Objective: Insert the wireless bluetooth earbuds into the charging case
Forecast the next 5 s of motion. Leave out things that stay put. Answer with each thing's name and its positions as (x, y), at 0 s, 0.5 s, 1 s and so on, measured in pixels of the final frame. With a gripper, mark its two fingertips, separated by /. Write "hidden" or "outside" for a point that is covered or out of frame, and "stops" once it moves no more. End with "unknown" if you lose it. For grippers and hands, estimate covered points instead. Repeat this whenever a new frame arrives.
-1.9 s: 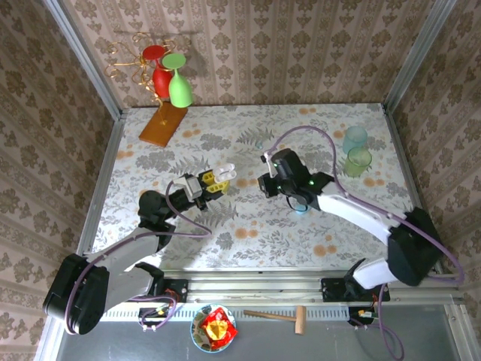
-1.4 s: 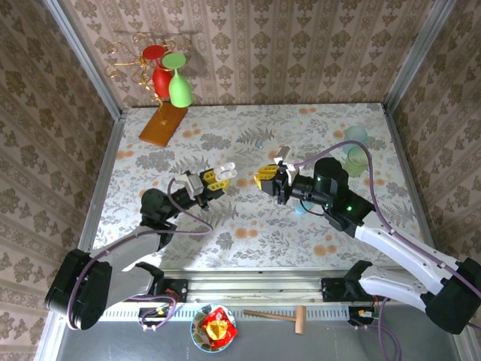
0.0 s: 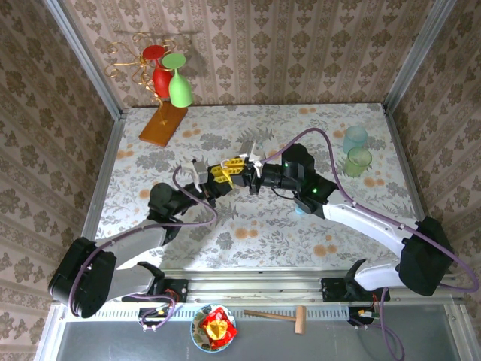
white charging case: (229, 168) (231, 166) (232, 166) (232, 166) (230, 166) (219, 167) (217, 170) (218, 171) (217, 171) (217, 168) (218, 165)
robot's left gripper: (234, 169)/(236, 173) (234, 168)/(236, 172) (235, 170)/(237, 174) (235, 170)/(237, 174) (234, 169)/(236, 173) (220, 167)/(223, 171) (217, 170)/(220, 174) (218, 172)/(221, 176) (218, 173)/(221, 177) (218, 171)/(221, 175) (218, 167)/(222, 170)
robot's right gripper: (224, 170)/(225, 167) (226, 171)/(234, 153) (230, 170)/(241, 151) (232, 171)/(244, 154) (232, 173)/(245, 153) (251, 147)/(270, 142) (234, 169)/(245, 169) (228, 175)/(236, 175) (231, 176)/(236, 176) (238, 177)/(242, 177) (248, 166)/(251, 166)

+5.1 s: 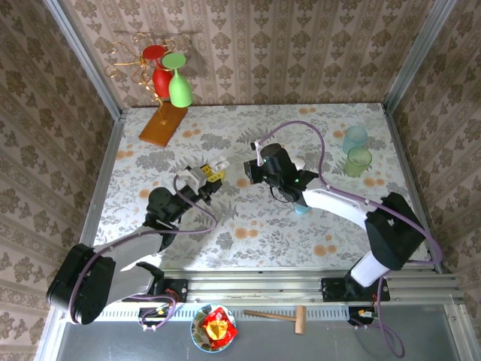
white earbud: hidden (235, 154) (228, 156) (223, 158) (221, 159) (223, 159) (226, 159) (226, 159) (224, 160) (221, 161) (219, 163)
robot's right gripper: (247, 163)/(250, 162) (236, 154)/(240, 152) (229, 155)/(233, 153) (226, 158)/(229, 155) (224, 159)/(232, 153) (236, 147)/(248, 142) (233, 154)/(243, 150) (231, 157)/(240, 152) (227, 160)/(236, 155) (221, 161)/(232, 155) (222, 159)/(236, 151)

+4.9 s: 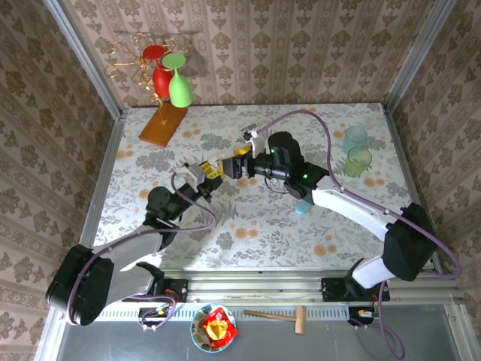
white charging case: (216, 162) (218, 166) (220, 170) (211, 164) (200, 156) hidden (190, 183) hidden (189, 182) stops
white earbud: (219, 162) (219, 167) (220, 172) hidden hidden hidden hidden hidden hidden hidden hidden
robot's left gripper: (219, 163)/(223, 166) (223, 170)/(226, 174) (223, 171)/(225, 175) (219, 166)/(222, 169) (200, 157)/(204, 158) (182, 177)/(185, 175) (178, 185)/(189, 175) (174, 170)/(199, 166) (224, 167)/(246, 184) stops
robot's right gripper: (221, 161)/(234, 153) (222, 148)/(239, 142) (224, 159)/(242, 154) (226, 162)/(244, 157) (230, 169)/(247, 160) (229, 173)/(247, 162) (229, 173)/(248, 163) (270, 162)/(293, 163) (309, 186)/(327, 197) (300, 200)/(316, 210) (298, 204)/(309, 210)

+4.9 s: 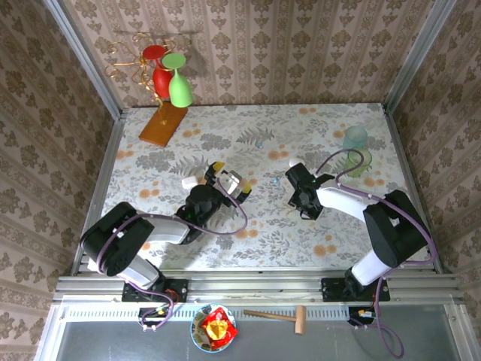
blue charging case: hidden hidden (303, 206) hidden hidden (262, 200) (253, 198) (244, 196) stops
robot's left gripper: (225, 165)/(247, 182) (225, 164)/(247, 182) (225, 164)/(247, 182) (219, 162)/(241, 179) (208, 165)/(230, 182) (209, 169)/(227, 189) (235, 181)/(239, 205) (243, 190)/(242, 211) (244, 194)/(242, 209) (244, 196)/(243, 210) (245, 199)/(244, 208)
robot's right gripper: (297, 203)/(310, 211) (296, 201)/(312, 207) (297, 199)/(308, 203) (281, 200)/(290, 200) (270, 201)/(277, 197) (261, 206)/(266, 199) (254, 206)/(255, 197) (247, 204)/(247, 194) (247, 207)/(245, 198) stops

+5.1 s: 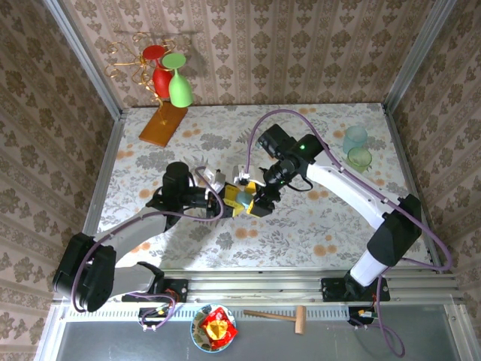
blue charging case: (245, 199) (247, 196) (246, 191) (243, 185) (241, 179) (232, 170) (229, 169) stops
robot's left gripper: (244, 198)/(244, 207) (243, 194)/(243, 203) (243, 190)/(243, 199) (243, 190)/(243, 199) (237, 182)/(239, 191) (228, 172)/(231, 180) stops
robot's right gripper: (248, 212)/(246, 195) (249, 206)/(251, 183) (249, 198)/(255, 176) (253, 186)/(262, 164) (257, 188)/(267, 162) (274, 155)/(297, 151) (266, 157)/(282, 158) (254, 144)/(268, 144) (250, 138)/(262, 138) (253, 144)/(261, 144) (256, 144)/(260, 144)

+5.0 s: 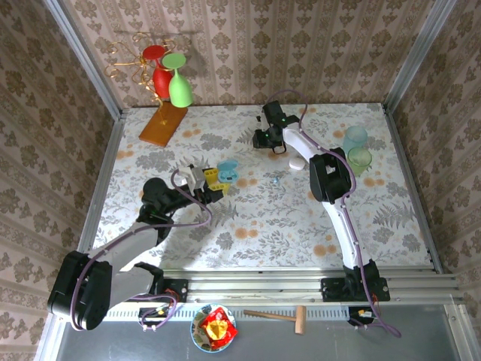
robot's right gripper: (256, 144)/(260, 144) (263, 156)/(267, 156) (294, 178)/(299, 179) (296, 196)/(304, 197) (292, 192)/(304, 194) (291, 201)/(301, 202) (297, 196)/(305, 199) (296, 197)/(300, 199) (297, 197)/(300, 199) (288, 197)/(292, 197) (282, 203)/(291, 202)

